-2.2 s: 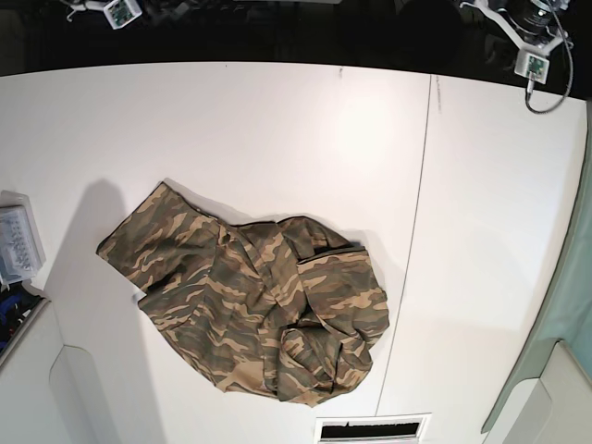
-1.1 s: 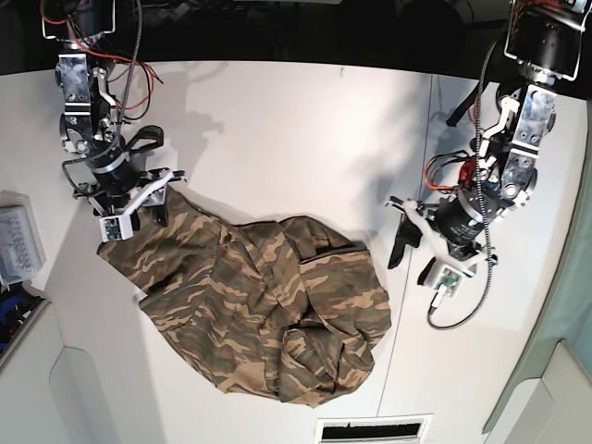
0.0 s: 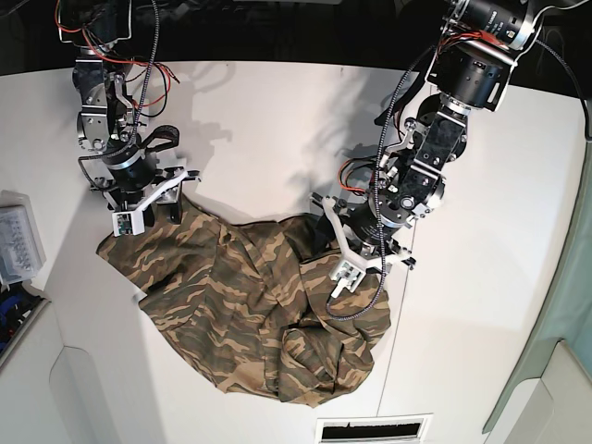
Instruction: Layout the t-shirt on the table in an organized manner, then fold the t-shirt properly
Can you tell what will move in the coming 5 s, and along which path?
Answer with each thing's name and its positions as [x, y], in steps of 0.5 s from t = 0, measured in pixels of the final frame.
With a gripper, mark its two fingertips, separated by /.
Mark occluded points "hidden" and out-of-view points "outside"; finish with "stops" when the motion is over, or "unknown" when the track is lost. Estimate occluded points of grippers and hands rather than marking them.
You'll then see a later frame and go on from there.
camouflage t-shirt: [257, 298] [257, 298] [249, 295] [238, 276] [247, 252] [249, 249] [249, 247] [254, 243] [240, 241] [207, 222] [190, 205]
robot's left gripper: [338, 275]/[309, 257] [349, 290]/[322, 277] [402, 307]/[401, 306] [455, 294]/[454, 294] [482, 236]/[480, 236] [450, 294]/[428, 288] [338, 278]/[316, 263] [342, 278]/[319, 266] [364, 282]/[363, 281] [348, 265]/[346, 264] [338, 229]/[321, 215]
robot's right gripper: [186, 216]/[163, 218] [185, 216]/[167, 218] [159, 216]/[158, 216] [98, 195]/[97, 195] [76, 174]/[75, 173] [88, 183]/[69, 178] [137, 212]/[117, 207] [214, 227]/[192, 228] [201, 231]/[200, 231] [104, 203]/[103, 203] [114, 185]/[94, 179]

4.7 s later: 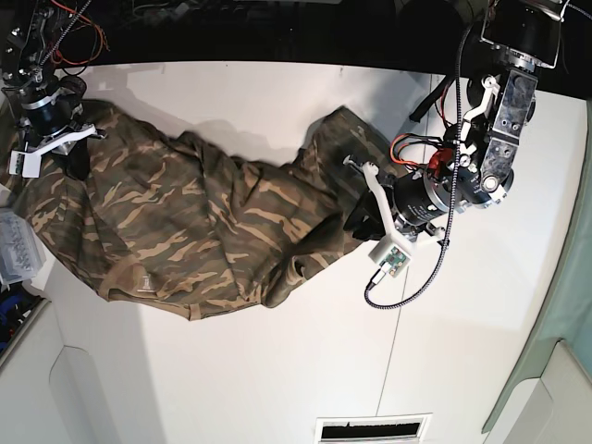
camouflage t-shirt: [191, 205] [189, 205] [189, 205] [190, 204] [191, 203] [190, 202] [206, 202] [237, 199] [240, 196] stops
robot's left gripper: [347, 236]/[336, 227] [339, 238]/[322, 224] [352, 246]/[334, 234] [339, 247]/[320, 236] [287, 221]/[271, 212] [354, 255]/[353, 255] [361, 232]/[359, 231] [354, 239]/[342, 232] [352, 228]/[341, 221] stops
robot's right gripper: [88, 184]/[87, 184] [140, 195]/[120, 189] [160, 209]/[136, 206] [125, 220]/[100, 211] [131, 190]/[127, 188] [124, 189]/[123, 188] [142, 185]/[134, 182] [207, 172]/[198, 169] [192, 242]/[173, 239] [206, 227]/[195, 225] [217, 232]/[201, 229]

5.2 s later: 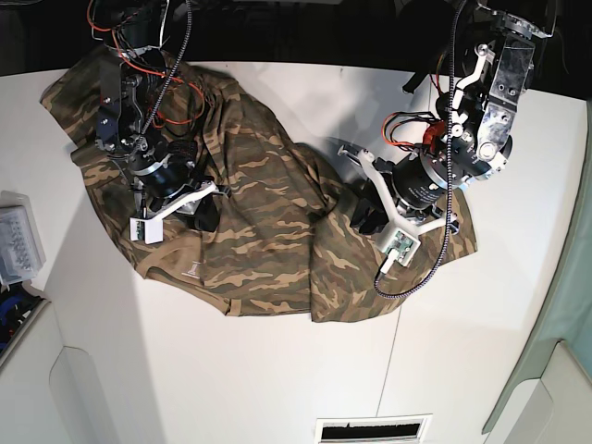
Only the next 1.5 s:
camouflage t-shirt: [240, 196] [241, 195] [249, 195] [257, 196]
robot's left gripper: [353, 228]/[341, 221] [388, 256]/[376, 251] [418, 276]/[406, 272] [341, 307]/[329, 299]
robot's right gripper: [218, 231]/[210, 230] [291, 239]/[290, 239] [412, 180]/[385, 199] [256, 252]/[227, 252]

